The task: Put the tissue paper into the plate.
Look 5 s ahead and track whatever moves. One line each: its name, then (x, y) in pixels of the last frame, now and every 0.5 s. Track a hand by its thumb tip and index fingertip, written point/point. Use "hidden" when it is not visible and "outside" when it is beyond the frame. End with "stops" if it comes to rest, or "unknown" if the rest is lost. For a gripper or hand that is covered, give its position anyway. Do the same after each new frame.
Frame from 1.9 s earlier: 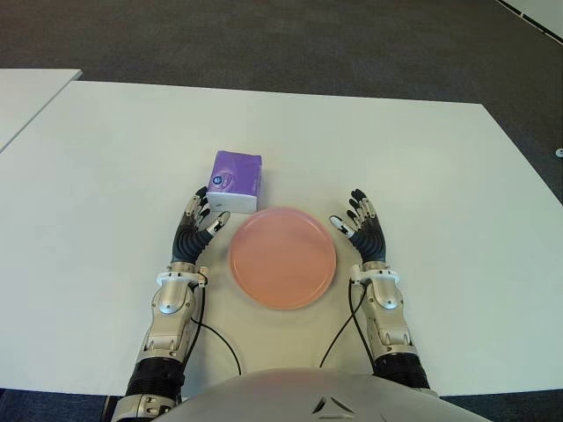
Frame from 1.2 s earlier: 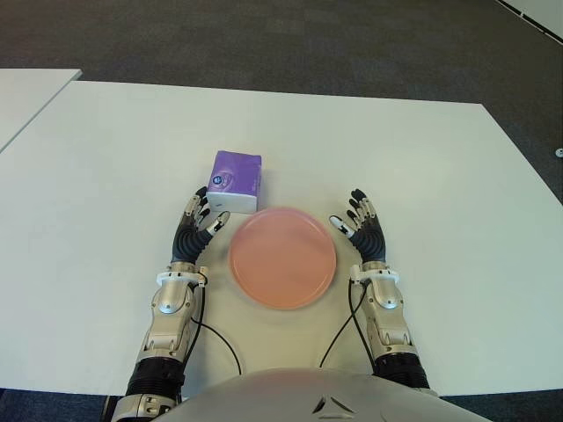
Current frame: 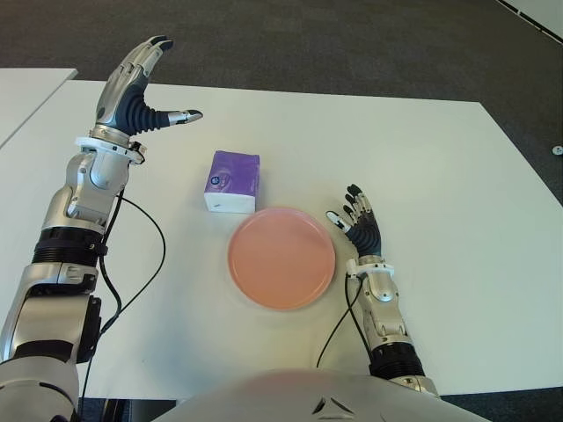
purple tissue pack: (235, 182) (235, 182) (235, 182) (235, 182) (233, 182) (233, 181) (233, 181) (234, 182) (239, 184) (244, 186) (251, 189)
left robot hand: (201, 114)/(172, 43) (229, 120)/(212, 55) (246, 182)/(259, 133) (240, 193)/(255, 148) (234, 200)/(248, 161) (230, 194)/(242, 156) (230, 195)/(242, 156) (231, 200)/(244, 162) (237, 203)/(249, 164) (243, 207)/(255, 167) (251, 212)/(262, 171)

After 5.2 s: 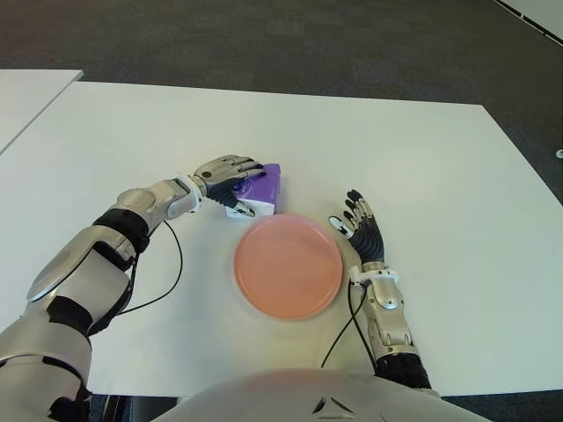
purple tissue pack: (254, 191) (255, 193) (253, 192) (246, 190) (240, 186) (245, 183) (248, 180) (252, 178) (260, 177) (262, 173) (264, 153)
left robot hand: (254, 215)/(266, 173) (255, 218)/(267, 176) (251, 219)/(264, 176) (241, 216)/(257, 173) (233, 212)/(251, 170) (238, 208)/(255, 167) (244, 204)/(256, 165) (254, 202)/(256, 165) (263, 199)/(261, 163) (265, 193)/(262, 157) (266, 176)/(262, 134)
right robot hand: (330, 218)/(353, 191) (331, 220)/(353, 193) (332, 223)/(354, 194) (333, 223)/(354, 194) (336, 220)/(356, 192) (338, 220)/(359, 192) (339, 222)/(360, 193) (342, 222)/(363, 194) stops

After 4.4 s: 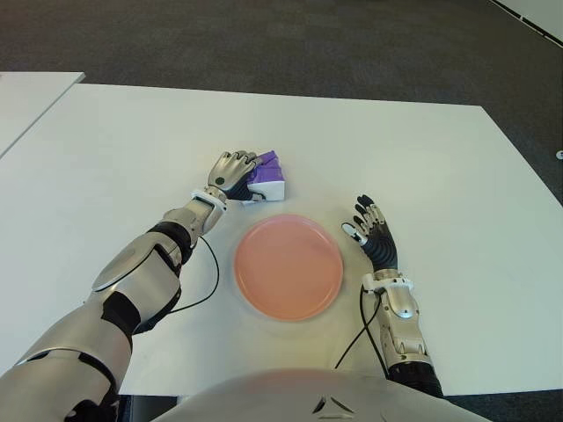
purple tissue pack: (261, 177) (263, 157) (266, 137) (271, 119) (290, 149) (298, 210) (291, 251) (289, 257) (291, 259) (296, 257) (298, 255)
left robot hand: (265, 197)/(262, 162) (266, 180)/(262, 139) (267, 162)/(262, 116) (271, 148)/(266, 94) (286, 183)/(288, 123) (285, 237)/(303, 181) (280, 270)/(303, 225) (277, 278)/(302, 237) (279, 282)/(303, 243) (285, 283)/(306, 242) (280, 286)/(310, 242)

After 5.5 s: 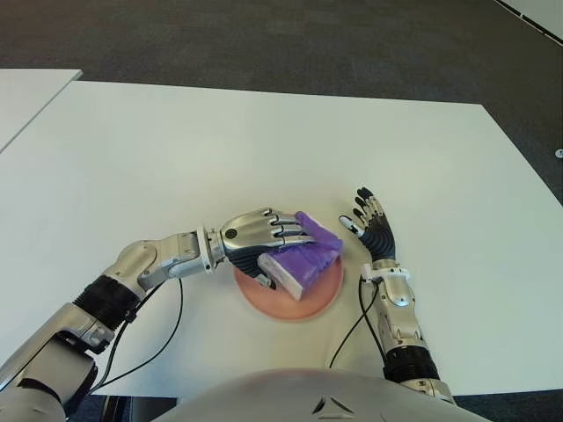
left robot hand: (274, 288)/(314, 241) (278, 296)/(312, 244) (269, 280)/(301, 226) (265, 244)/(291, 178) (241, 166)/(245, 80) (198, 152)/(207, 95) (246, 199)/(238, 153) (253, 209)/(240, 171) (251, 199)/(234, 164) (243, 191)/(220, 159) (237, 189)/(210, 158)

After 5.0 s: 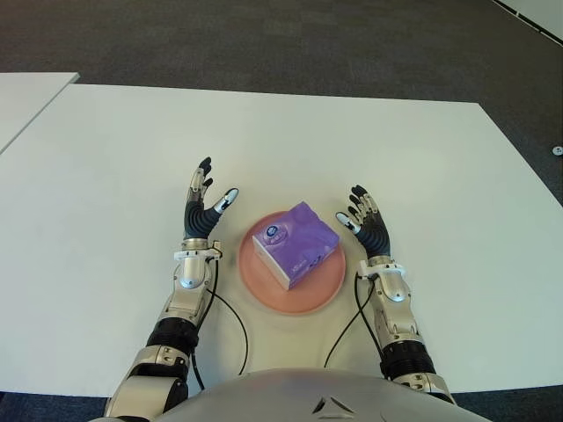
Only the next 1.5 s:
left robot hand: (237, 189)/(210, 158) (230, 199)/(205, 174) (236, 204)/(213, 181) (236, 205)/(214, 182)

